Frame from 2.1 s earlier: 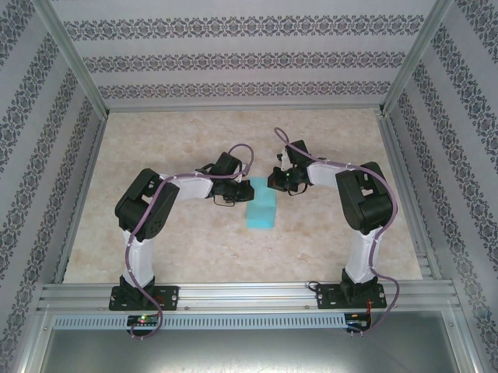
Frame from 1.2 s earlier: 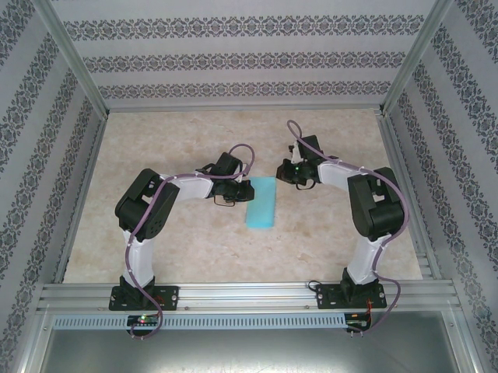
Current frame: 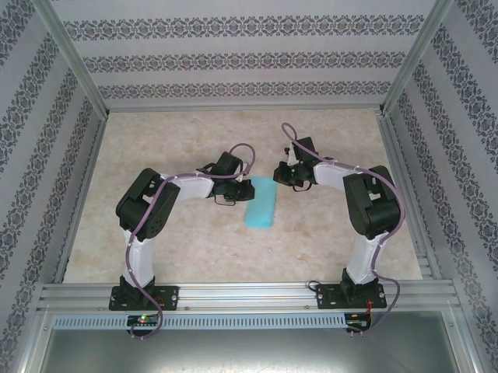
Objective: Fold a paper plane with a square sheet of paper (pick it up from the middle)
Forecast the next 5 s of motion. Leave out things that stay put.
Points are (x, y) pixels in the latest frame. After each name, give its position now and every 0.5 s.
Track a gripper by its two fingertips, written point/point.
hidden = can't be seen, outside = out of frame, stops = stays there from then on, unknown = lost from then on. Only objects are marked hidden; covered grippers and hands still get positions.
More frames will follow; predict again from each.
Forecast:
robot's right gripper: (275, 178)/(275, 178) (273, 190)/(273, 190) (278, 192)/(278, 192) (267, 200)/(268, 200) (284, 209)/(284, 209) (266, 205)/(266, 205) (271, 211)/(271, 211) (276, 215)/(276, 215) (265, 212)/(265, 212) (271, 222)/(271, 222) (274, 223)/(274, 223)

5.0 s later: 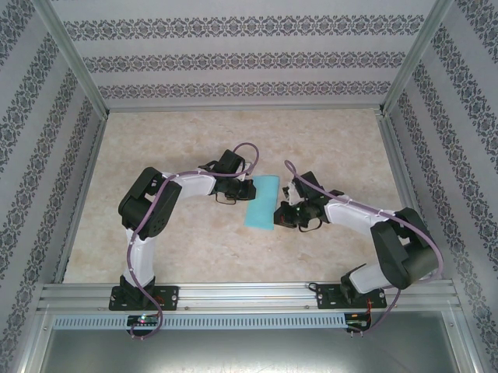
robot's right gripper: (274, 223)/(274, 223) (266, 222)/(267, 222) (272, 229)/(273, 229) (273, 220)/(273, 220) (271, 213)/(271, 213) (283, 209)/(287, 210) (272, 191)/(278, 194) (274, 192)/(281, 195) (268, 191)/(275, 193) (268, 196)/(273, 198) (269, 197)/(269, 197)

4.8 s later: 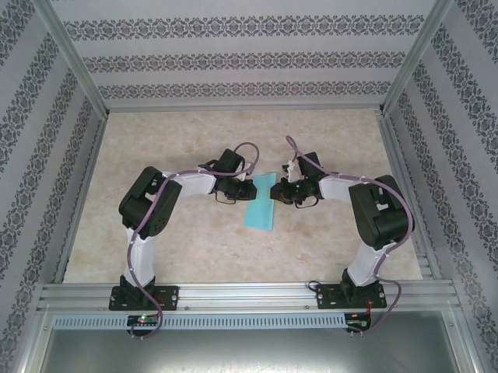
light blue paper sheet: (261, 201) (258, 200) (253, 192) (250, 186) (250, 187) (248, 193) (249, 198) (257, 198) (263, 199) stops
robot's left gripper: (252, 197)/(255, 197) (241, 192)/(252, 192) (222, 200)/(237, 198) (226, 208)/(237, 204) (230, 206)/(233, 205) (231, 207)/(231, 207) (235, 210)/(236, 210) (241, 211)/(241, 211) (242, 213)/(242, 213) (245, 215)/(245, 215) (247, 211)/(247, 211)
robot's right gripper: (269, 197)/(270, 198) (267, 196)/(267, 196) (260, 186)/(260, 186) (258, 181)/(258, 181) (258, 182)/(258, 182) (256, 186)/(256, 186) (257, 193)/(257, 193) (263, 198)/(268, 200) (278, 197)/(286, 200) (275, 196)/(279, 197) (273, 201)/(276, 202)

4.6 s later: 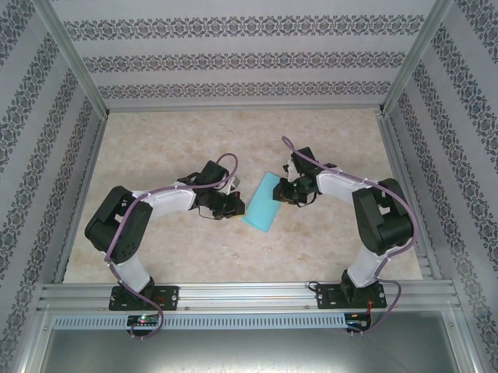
robot's left gripper: (245, 214)/(245, 214) (247, 211)/(248, 210) (254, 210)/(255, 209) (261, 210)/(262, 209) (263, 208)/(264, 208) (264, 208)/(264, 208) (264, 207)/(265, 207) (266, 204)/(266, 204) stops

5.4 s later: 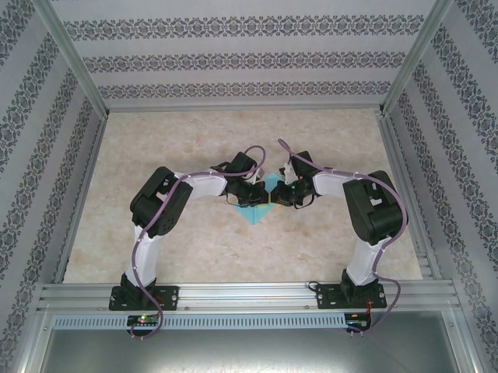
robot's right gripper: (271, 202)/(272, 202) (271, 202)/(273, 202) (272, 201)/(274, 202) (276, 200)/(277, 200) (281, 198)/(282, 199) (282, 198)/(284, 199) (275, 203)/(277, 204) (274, 204)/(276, 205) (274, 207)/(277, 208) stops

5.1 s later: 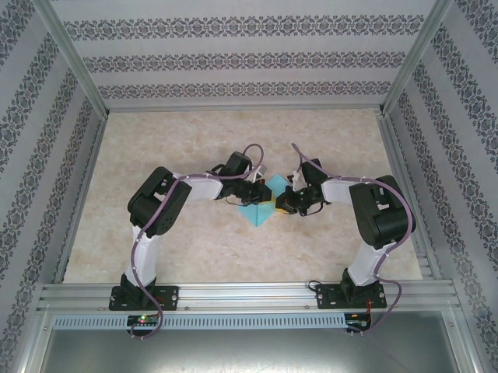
robot's left gripper: (273, 200)/(273, 200) (272, 184)/(273, 184) (266, 193)/(266, 193) stops

